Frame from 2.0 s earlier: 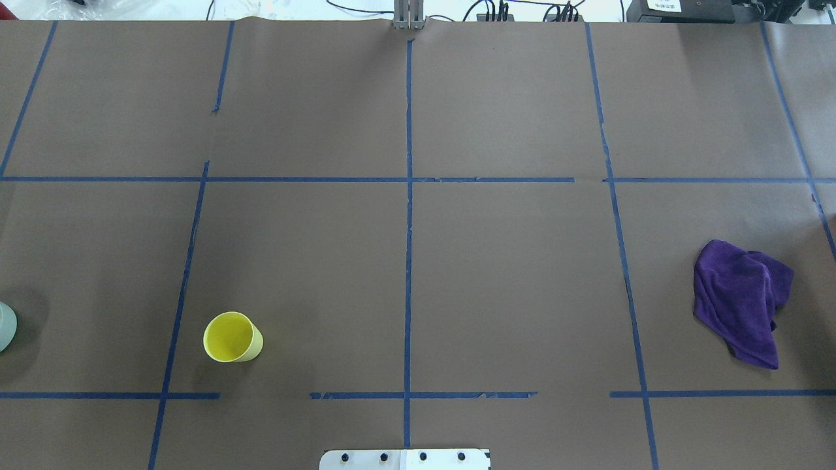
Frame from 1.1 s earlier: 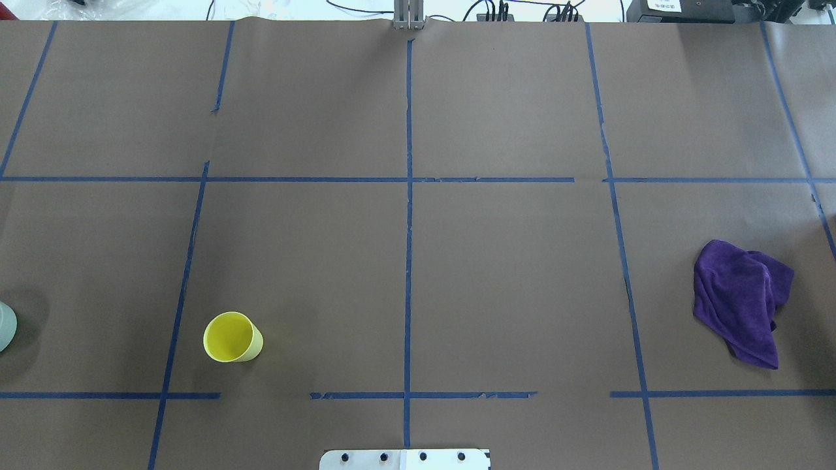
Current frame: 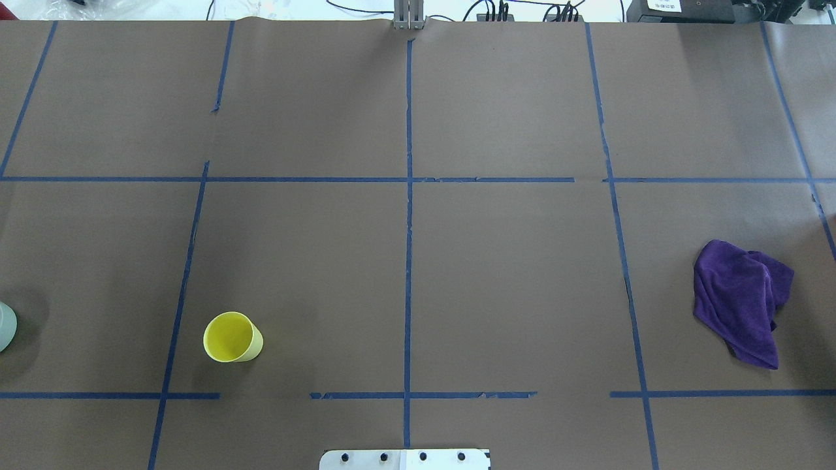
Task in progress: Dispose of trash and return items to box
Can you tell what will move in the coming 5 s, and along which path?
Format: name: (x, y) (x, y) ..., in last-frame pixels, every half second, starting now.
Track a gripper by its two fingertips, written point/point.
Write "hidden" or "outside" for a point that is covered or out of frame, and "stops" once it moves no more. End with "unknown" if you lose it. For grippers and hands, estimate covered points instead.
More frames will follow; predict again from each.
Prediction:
yellow cup: (232, 337) (232, 337) (232, 337) (232, 337) (232, 337) (232, 336) (232, 328) (157, 283) (52, 222) hidden hidden
left gripper: outside outside (144, 231)/(141, 241) (214, 308)/(211, 319) (230, 328)/(227, 341) (235, 321)/(234, 332) (227, 321)/(226, 329) outside outside outside outside

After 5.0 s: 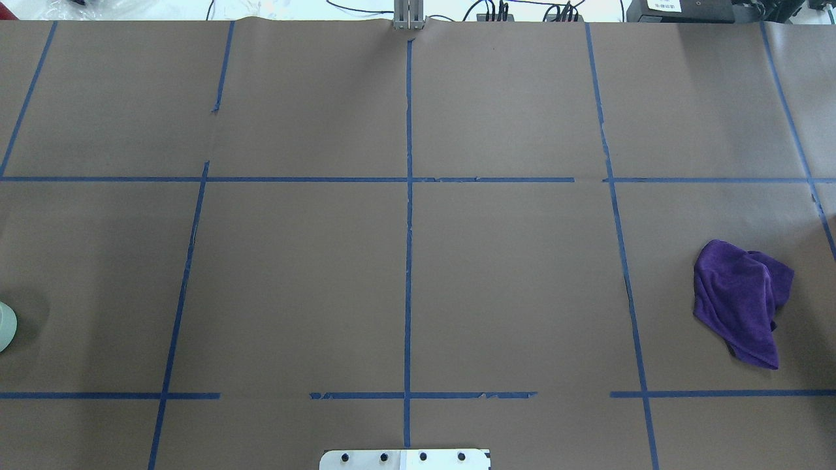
left gripper: outside outside outside outside outside outside outside outside outside (11, 170)/(10, 179) (26, 191)/(24, 201)
right gripper: outside outside outside outside (769, 228)/(772, 239) (750, 242)/(752, 252) (733, 262)/(735, 273) (742, 270)/(743, 277) outside outside outside

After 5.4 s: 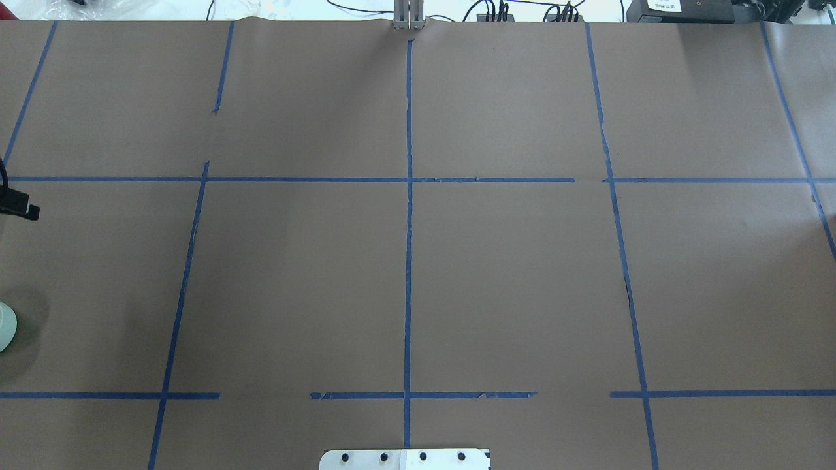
pale green bowl: (5, 326) (5, 326) (5, 326) (5, 326) (7, 326) (11, 296) hidden hidden hidden hidden hidden
left gripper: (39, 209)/(37, 219) outside (10, 287)/(8, 298) (34, 310)/(32, 321) (31, 320)/(29, 329) (35, 292)/(34, 300) outside outside outside outside outside

